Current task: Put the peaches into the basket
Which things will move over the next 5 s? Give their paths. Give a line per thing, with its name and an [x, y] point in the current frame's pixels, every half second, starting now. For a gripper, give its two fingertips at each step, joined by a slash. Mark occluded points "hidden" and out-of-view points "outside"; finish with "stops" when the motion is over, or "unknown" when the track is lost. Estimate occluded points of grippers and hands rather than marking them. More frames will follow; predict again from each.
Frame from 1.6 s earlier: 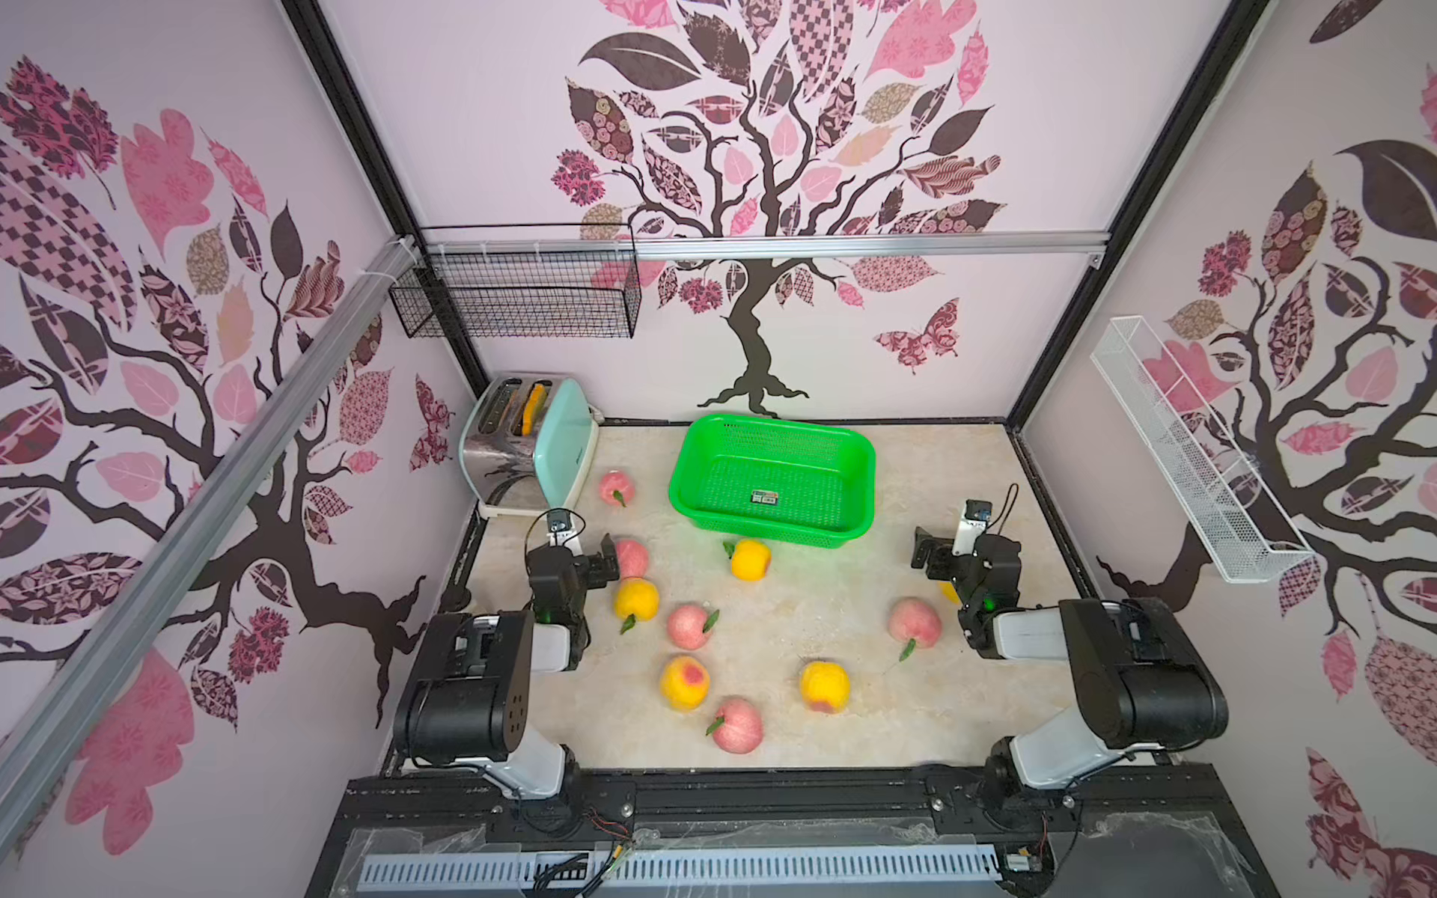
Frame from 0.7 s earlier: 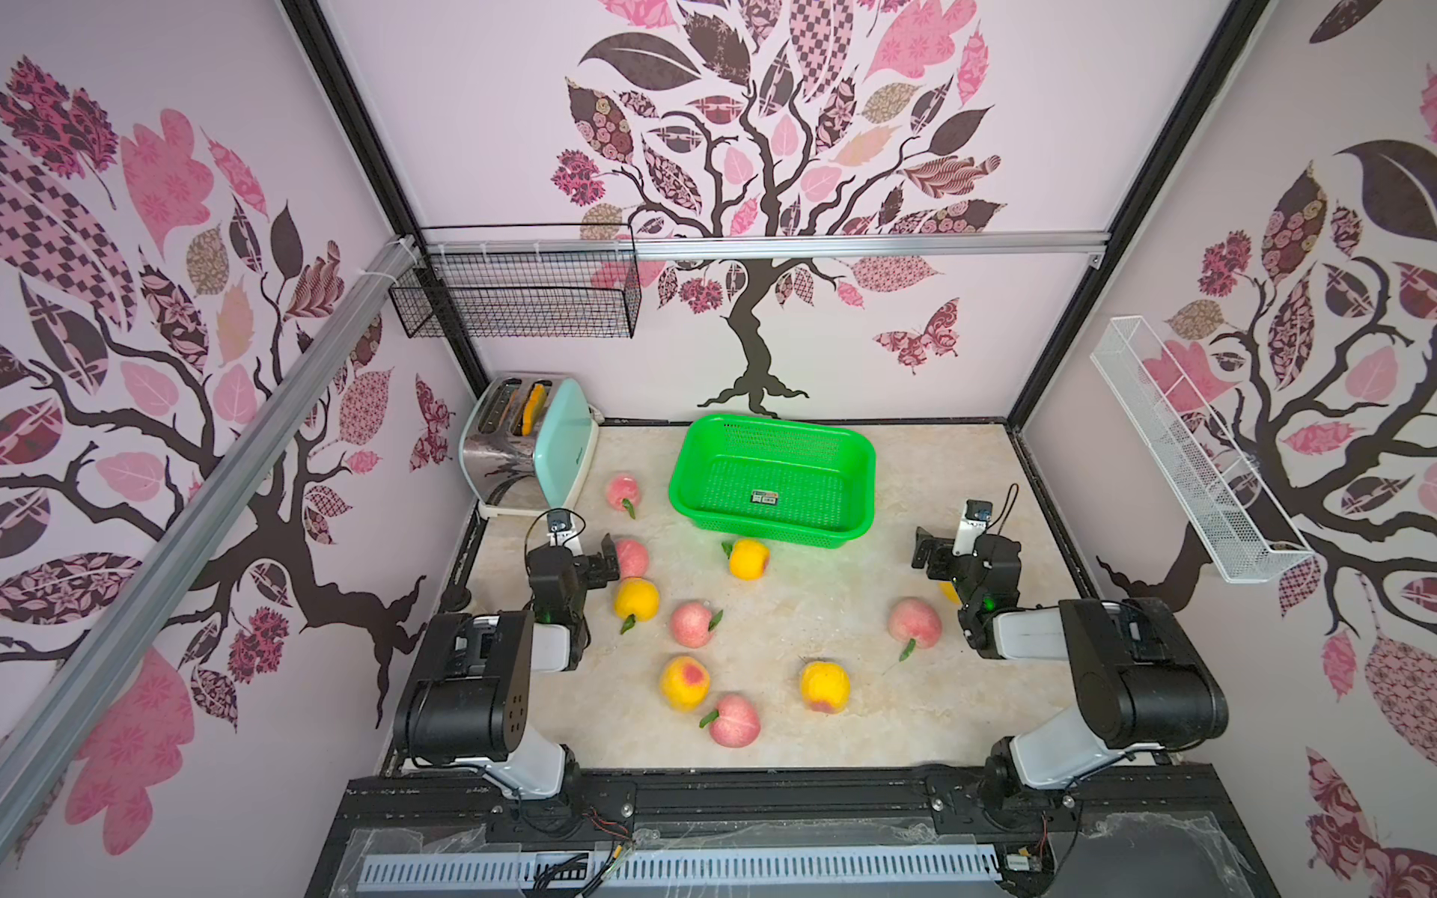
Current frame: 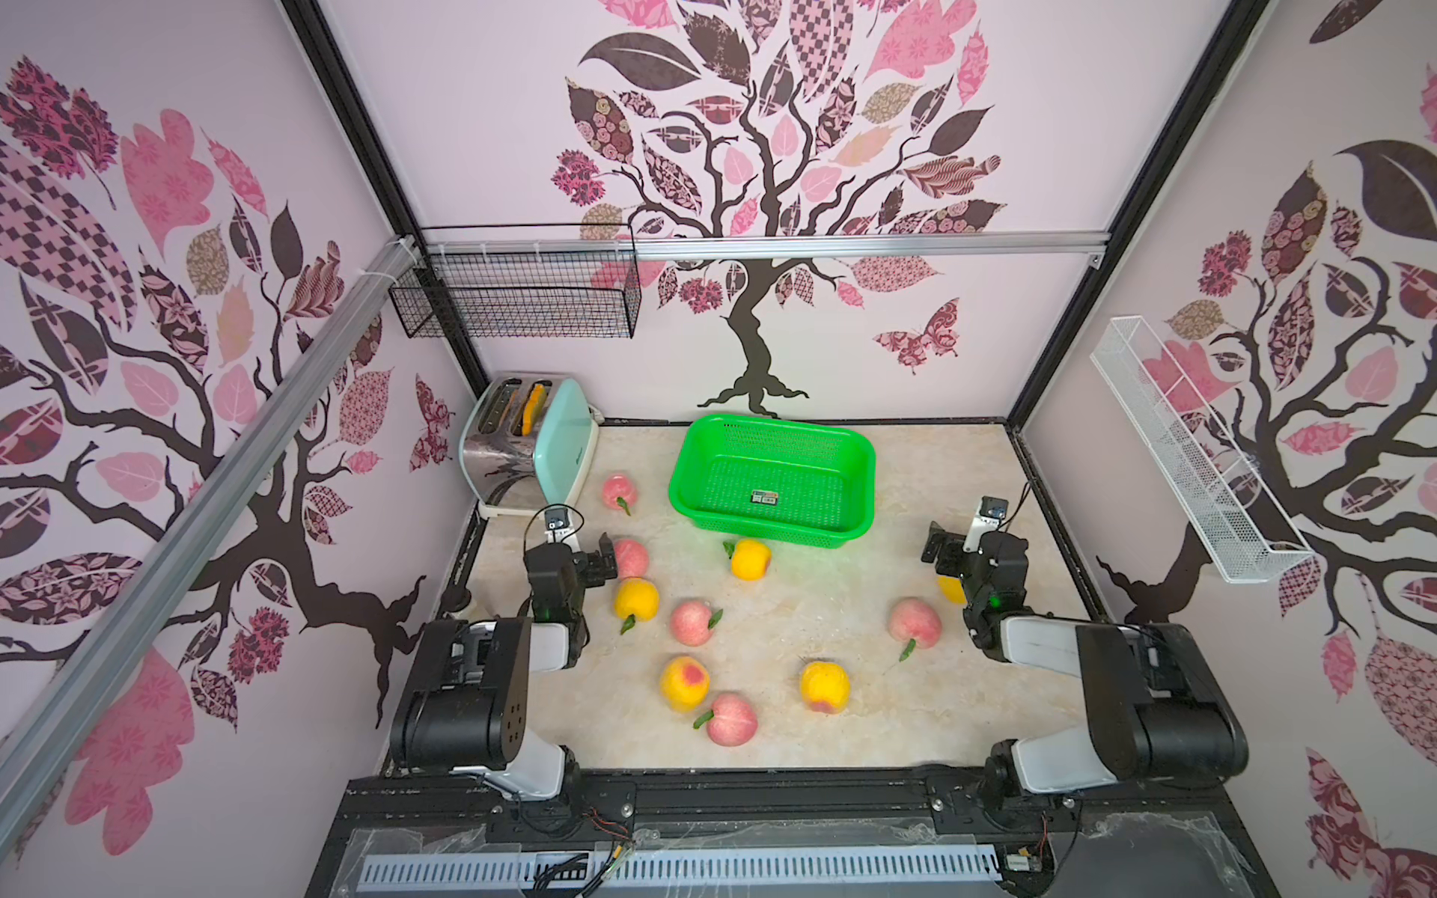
yellow peach with red blush: [961, 584] [961, 584] [961, 584] [961, 584] [961, 584] [962, 579] [947, 549] [870, 474] [774, 457] [746, 489] [729, 504]
robot's left gripper: [552, 542]/[605, 535] [530, 518]/[578, 489] [615, 502]/[655, 477] [624, 538]/[667, 517] stops
robot's right gripper: [931, 524]/[986, 533] [945, 500]/[1000, 521] [955, 555]/[1008, 588] [942, 569]/[992, 602] [935, 578]/[982, 607] [946, 571]/[980, 589] [934, 559]/[966, 576] [842, 463]/[872, 471] [751, 468]/[776, 474] [705, 498]/[729, 502] [718, 529]/[742, 533]

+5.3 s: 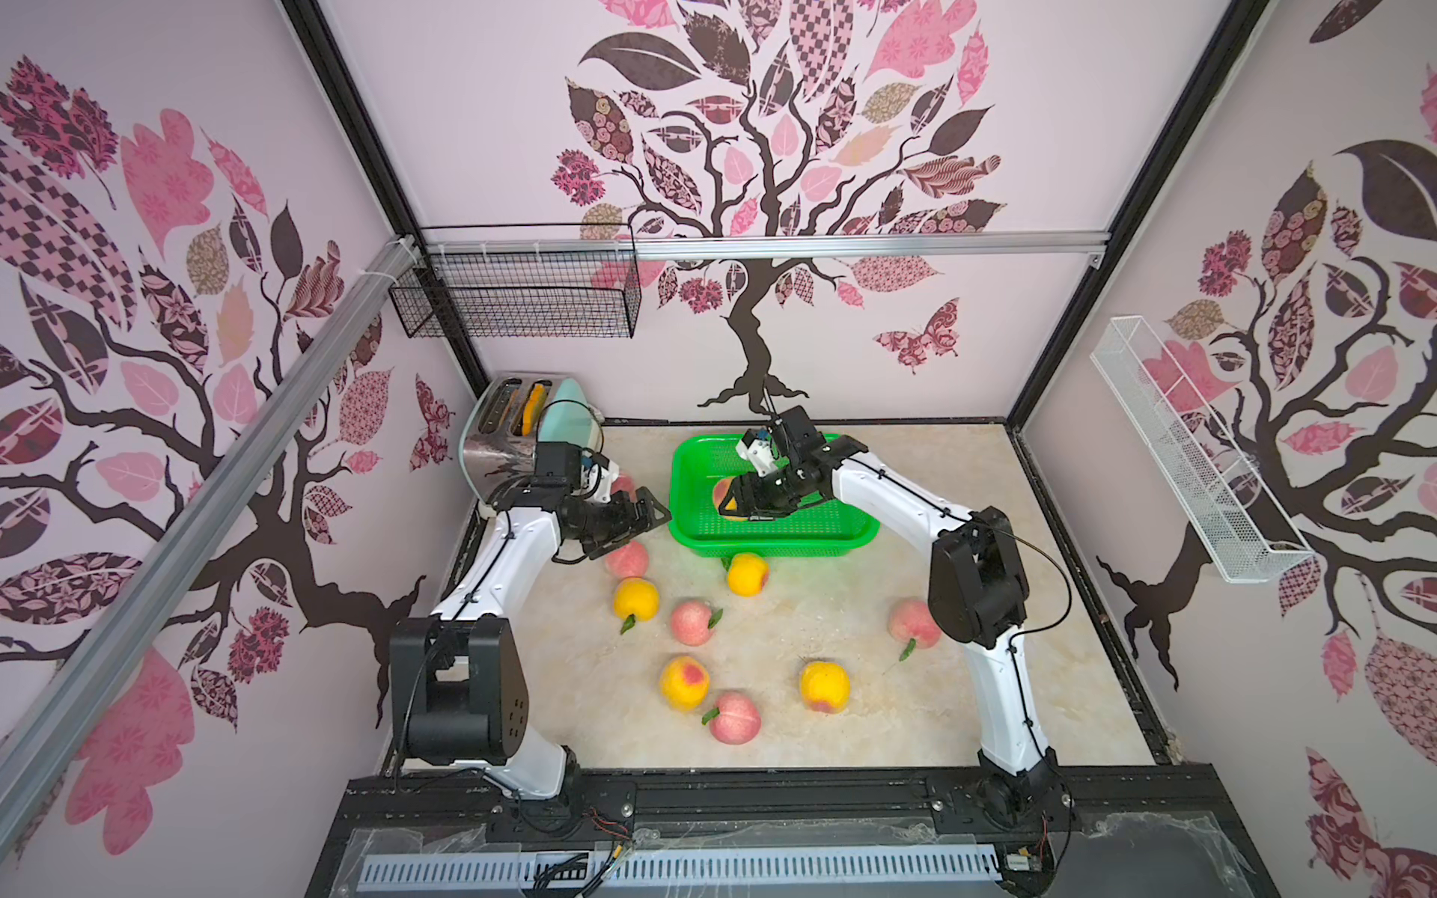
yellow peach with red blush: [732, 494] [784, 453] [801, 469] stops
robot's left gripper: [629, 538]/[669, 516] [628, 541]/[667, 519] [623, 542]/[663, 519] [616, 544]/[658, 521] [614, 544]/[656, 520] [610, 546]/[653, 523] [588, 531]/[635, 512] [590, 487]/[636, 473] [590, 478]/[633, 465] [596, 488]/[636, 476] [597, 493]/[635, 482]
robot's right gripper: [721, 510]/[746, 510] [766, 466]/[793, 468] [782, 473]/[819, 477] [789, 474]/[828, 477] [798, 489]/[838, 490] [815, 512]/[855, 510] [853, 540]/[899, 540] [861, 537]/[907, 539] [860, 537]/[904, 538] stops

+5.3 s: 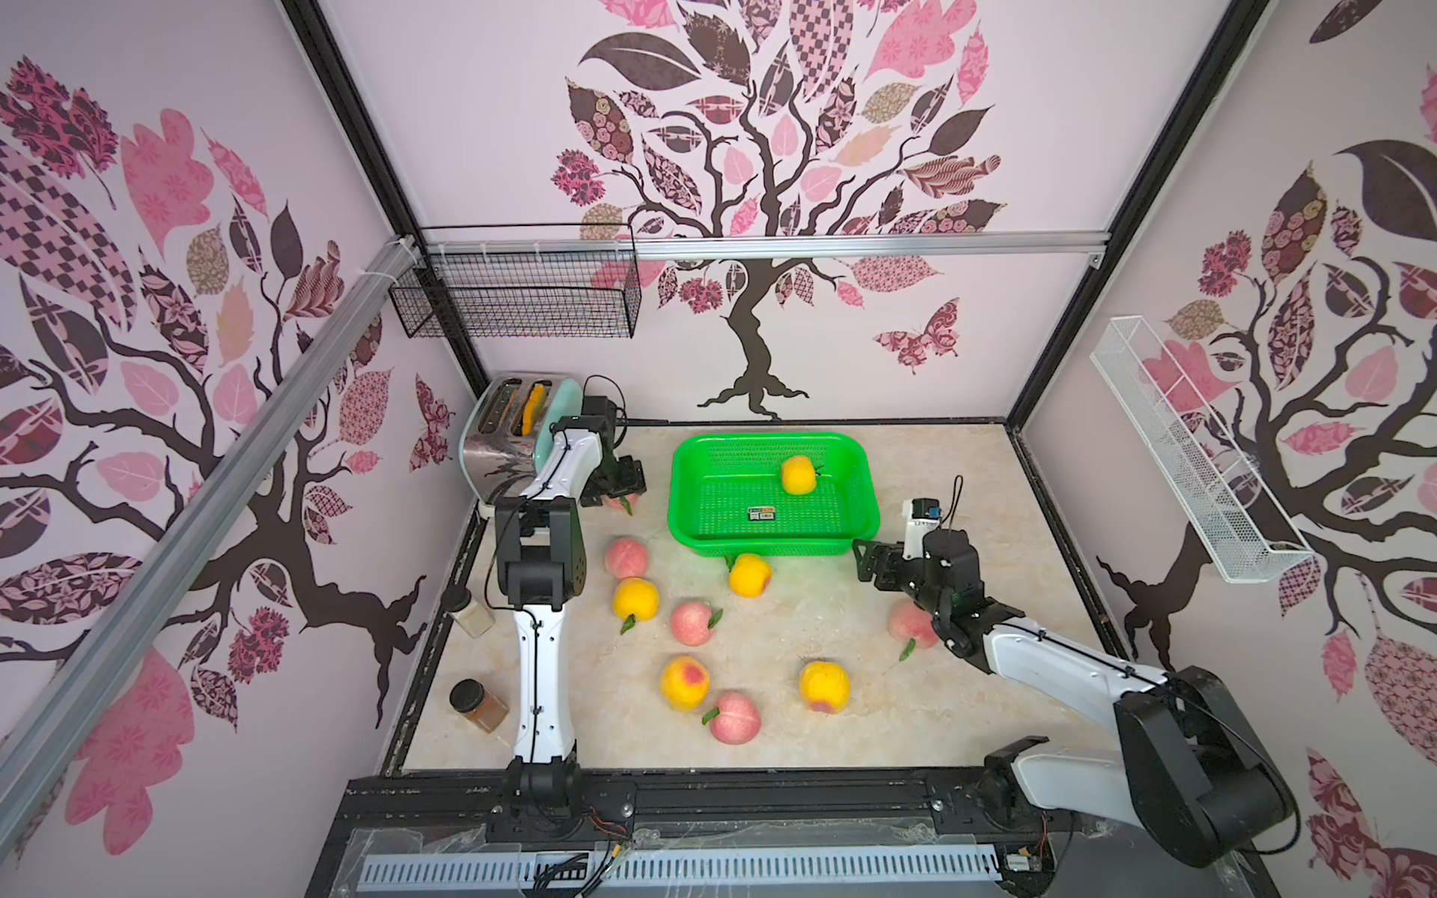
pink peach: [620, 489] [618, 488] [617, 487] [619, 474] [636, 438] [672, 426] [710, 430] [715, 462] [711, 480] stops
robot's left gripper: [597, 501]/[635, 491] [601, 500]/[634, 491] [603, 499]/[635, 491] [601, 489]/[634, 481] [614, 451]/[649, 441] [664, 429]/[699, 421] [689, 433]/[724, 428] [691, 468]/[726, 466] [688, 477]/[727, 477] stops

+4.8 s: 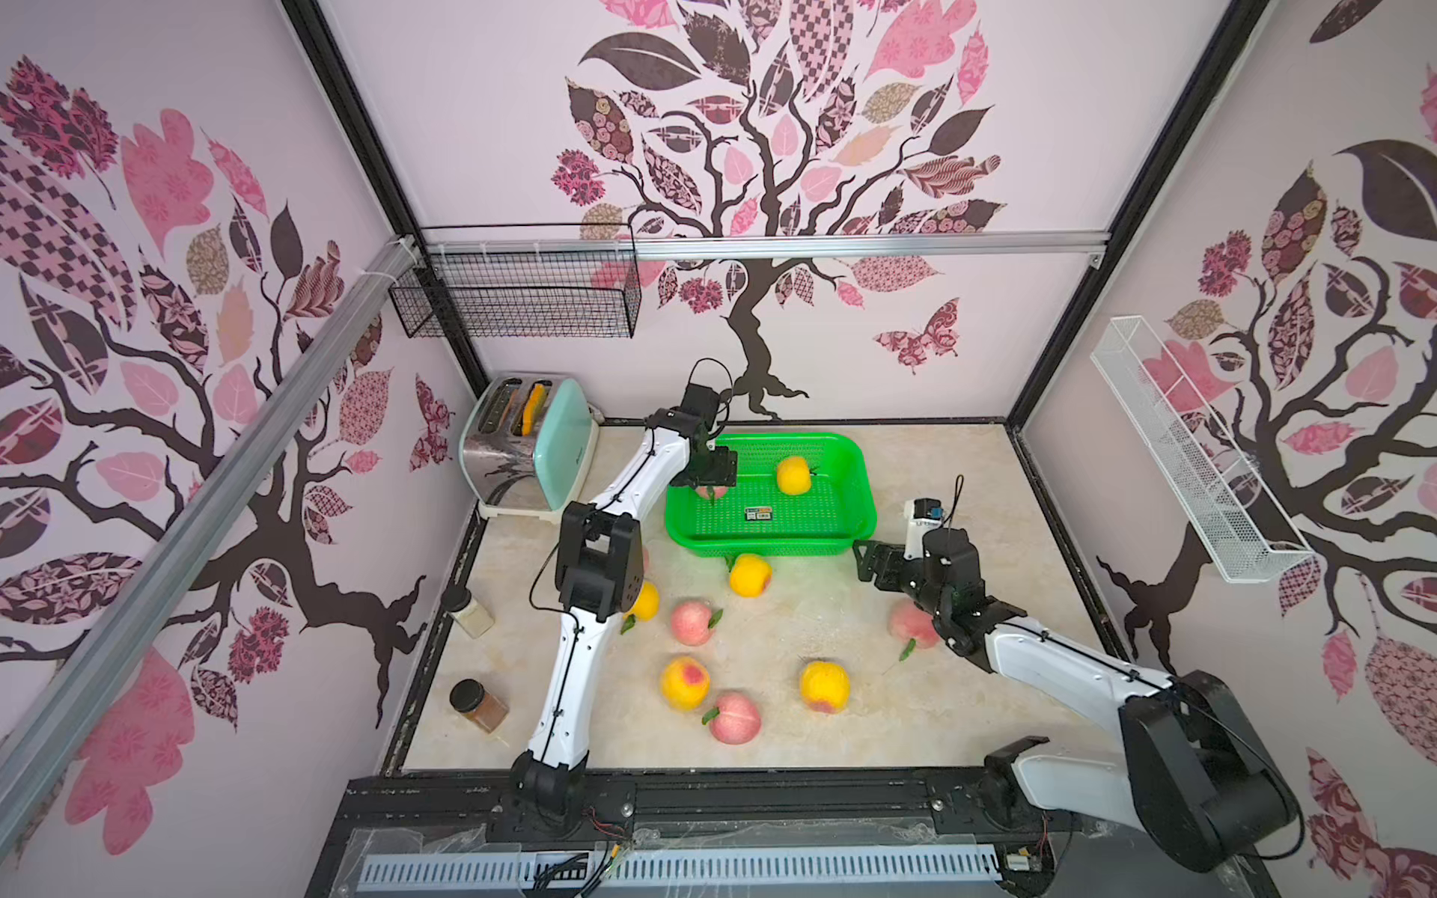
robot's left gripper: [690, 478]/[729, 478] [694, 467]/[733, 466] [687, 460]/[729, 458] [622, 506]/[666, 499] [603, 527]/[649, 525] [602, 544]/[648, 543] [601, 553]/[646, 554] stops

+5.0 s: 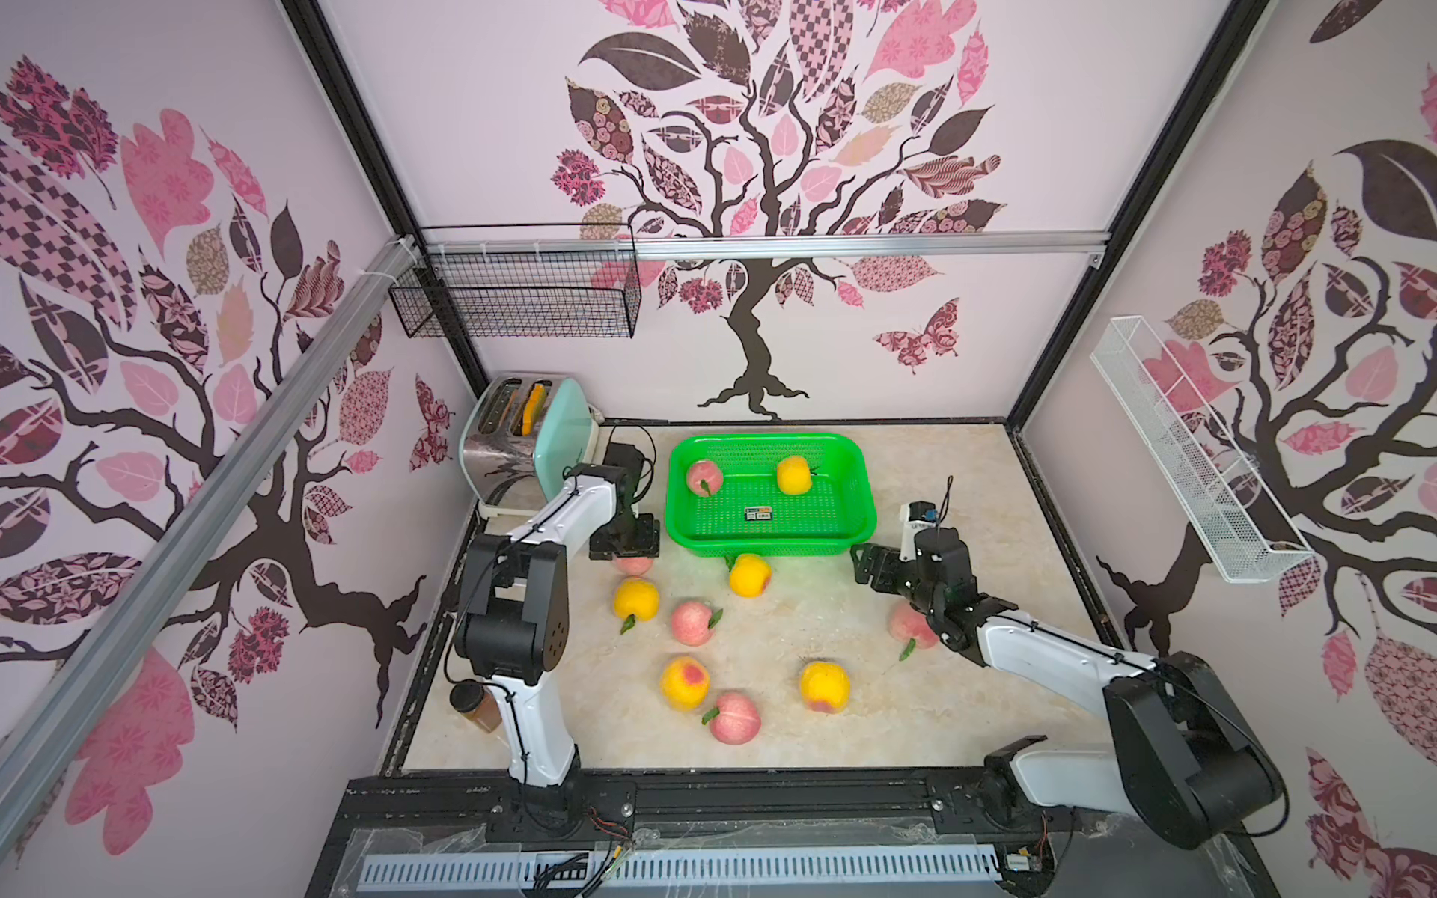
pink peach: [633, 555] [631, 550] [631, 522] [645, 483] [675, 453] [706, 431] [719, 427] [733, 441] [737, 458] [745, 474] [751, 478]
robot's left gripper: [612, 556]/[650, 554] [609, 551]/[648, 550] [605, 526]/[645, 524] [620, 489]/[660, 484] [652, 459]/[691, 455] [679, 433]/[717, 430] [693, 430]/[729, 426] [712, 440]/[745, 434] [717, 456]/[748, 450] [714, 470]/[750, 464] [713, 469]/[750, 464]

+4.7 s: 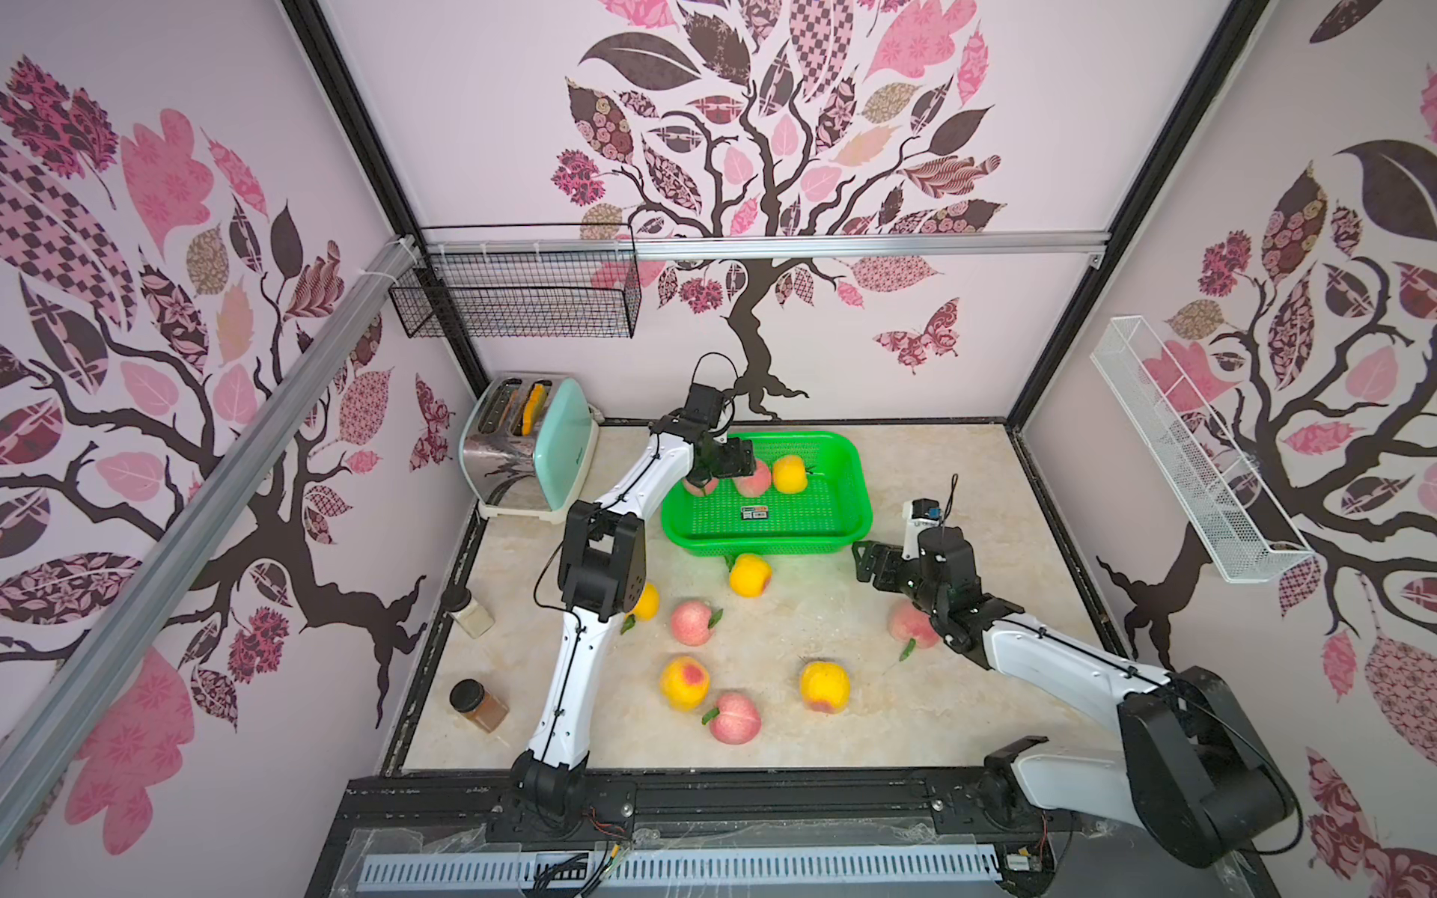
robot's left gripper: [713, 469]/[751, 464] [714, 469]/[751, 464] [716, 462]/[754, 458] [699, 511]/[738, 504] [649, 523]/[689, 514] [626, 537]/[668, 529] stops
robot's right gripper: [852, 546]/[895, 552] [852, 546]/[895, 552] [854, 545]/[897, 550] [862, 557]/[906, 563] [876, 595]/[926, 610] [904, 609]/[961, 630] [890, 615]/[944, 634] [883, 620]/[935, 636] [883, 620]/[927, 633] stops

